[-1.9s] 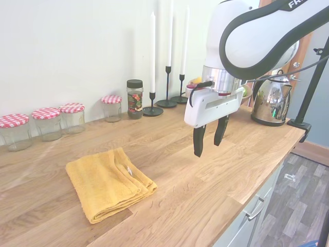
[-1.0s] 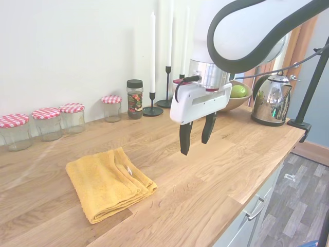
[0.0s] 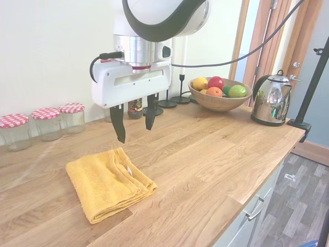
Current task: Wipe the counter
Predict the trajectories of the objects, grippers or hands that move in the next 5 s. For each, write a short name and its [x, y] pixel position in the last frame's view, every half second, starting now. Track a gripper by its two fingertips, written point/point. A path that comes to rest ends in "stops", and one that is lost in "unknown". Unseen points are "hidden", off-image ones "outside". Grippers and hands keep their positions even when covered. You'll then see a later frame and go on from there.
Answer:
folded yellow towel: [108, 183] [108, 183] [108, 183] [109, 183] [109, 182] [111, 180] [116, 175] [118, 173] [119, 172] [130, 164] [147, 155]
robot gripper: [122, 143]/[149, 130] [109, 151]/[137, 136] [108, 165]/[134, 148] [108, 174]/[133, 156] [111, 176]/[135, 158] [113, 174]/[135, 158] [118, 170]/[131, 157] [121, 167]/[128, 158] [123, 166]/[126, 160] [134, 159]/[138, 153] [150, 151]/[154, 145]

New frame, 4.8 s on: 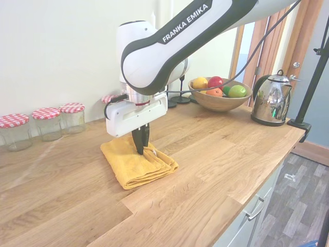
folded yellow towel: [137, 160] [161, 149] [184, 139] [204, 131] [206, 131] [199, 133] [180, 139] [151, 155] [125, 168] [108, 177] [106, 179]
robot gripper: [141, 154]/[145, 149] [163, 145]/[168, 140] [186, 136]/[190, 132] [205, 128]/[209, 125] [207, 128]/[211, 125] [200, 130]/[204, 126] [181, 136]/[186, 132] [153, 151]/[158, 146] [128, 162]/[133, 156] [112, 169]/[116, 163] [111, 171]/[115, 165]

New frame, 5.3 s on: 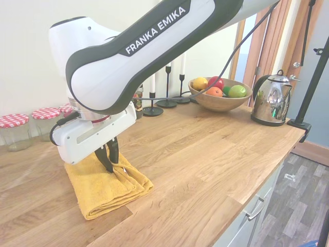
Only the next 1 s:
robot gripper: [111, 172]/[116, 165] [108, 173]/[121, 161] [103, 167]/[126, 149]

